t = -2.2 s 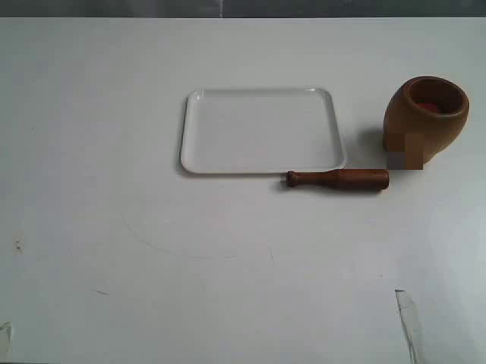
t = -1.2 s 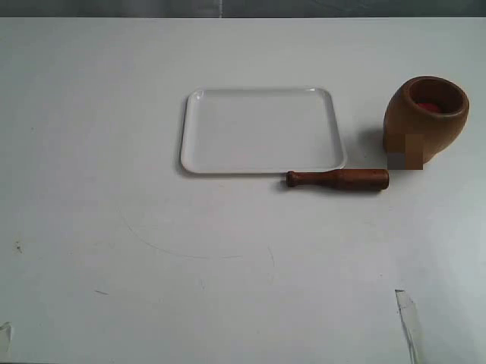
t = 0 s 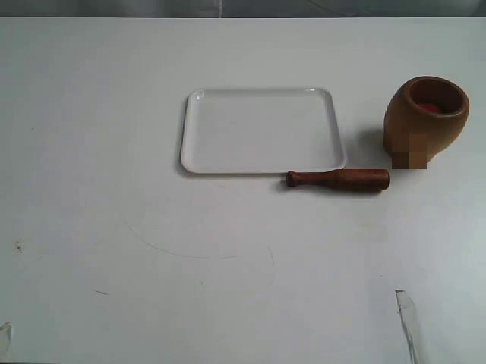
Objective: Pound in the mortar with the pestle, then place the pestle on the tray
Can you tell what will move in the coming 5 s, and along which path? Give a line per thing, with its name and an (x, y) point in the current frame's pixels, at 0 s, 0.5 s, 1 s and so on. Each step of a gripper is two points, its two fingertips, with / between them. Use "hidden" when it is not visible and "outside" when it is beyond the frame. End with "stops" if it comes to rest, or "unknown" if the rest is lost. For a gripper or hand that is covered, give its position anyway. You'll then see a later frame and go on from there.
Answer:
dark wooden pestle: (338, 179) (338, 179) (338, 179) (338, 179) (338, 179) (339, 180) (341, 182) (342, 185) (341, 182) (346, 148) (389, 21)
robot's right gripper: outside outside (459, 80)/(459, 80) (350, 150)/(350, 150) (314, 176)/(317, 149) (316, 195)/(317, 169) (315, 200)/(317, 176) (310, 206)/(311, 184) (303, 206)/(303, 194) (295, 144)/(299, 129) outside

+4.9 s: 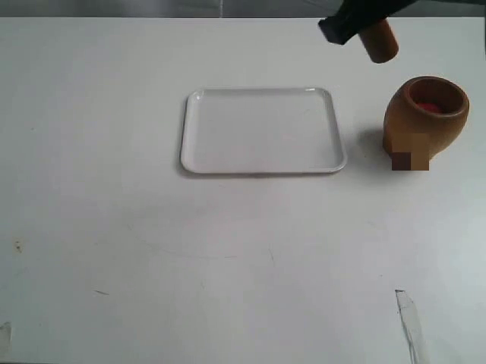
dark wooden pestle: (368, 18) (476, 33) (458, 59) (437, 73) (433, 74) (428, 76) (466, 32) (456, 50) (447, 59) (438, 68) (429, 77)
robot's right gripper: outside outside (484, 7)/outside (428, 54)/(445, 51) outside (421, 51)/(438, 46) outside (452, 2)/outside (442, 19)/(461, 14) (437, 31)/(455, 26) (427, 45)/(445, 39)

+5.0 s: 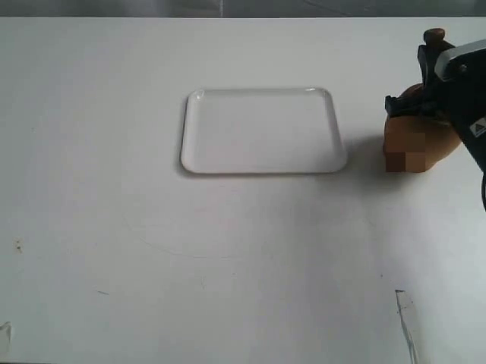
dark wooden pestle: (429, 77) (410, 19) (305, 48) (256, 94) (259, 124) (259, 124) (261, 127) (264, 126) stops
robot's right gripper: (427, 45)/(445, 39) outside (262, 24)/(273, 17) (230, 83)/(239, 77) (230, 110)/(238, 105) (230, 110)/(238, 105) (227, 118)/(243, 109) (223, 75)/(242, 67) outside (236, 131)/(236, 131) (234, 166)/(234, 166)

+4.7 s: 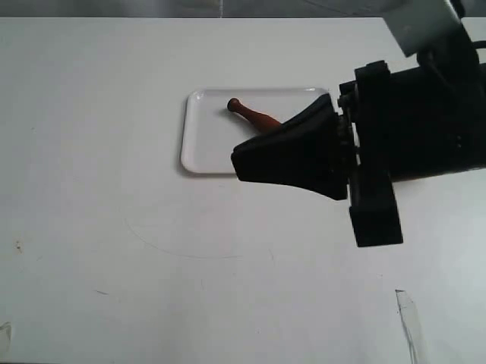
robot's right gripper: (233, 161)/(233, 161) (235, 164)/(235, 164) outside outside outside outside outside outside outside outside outside

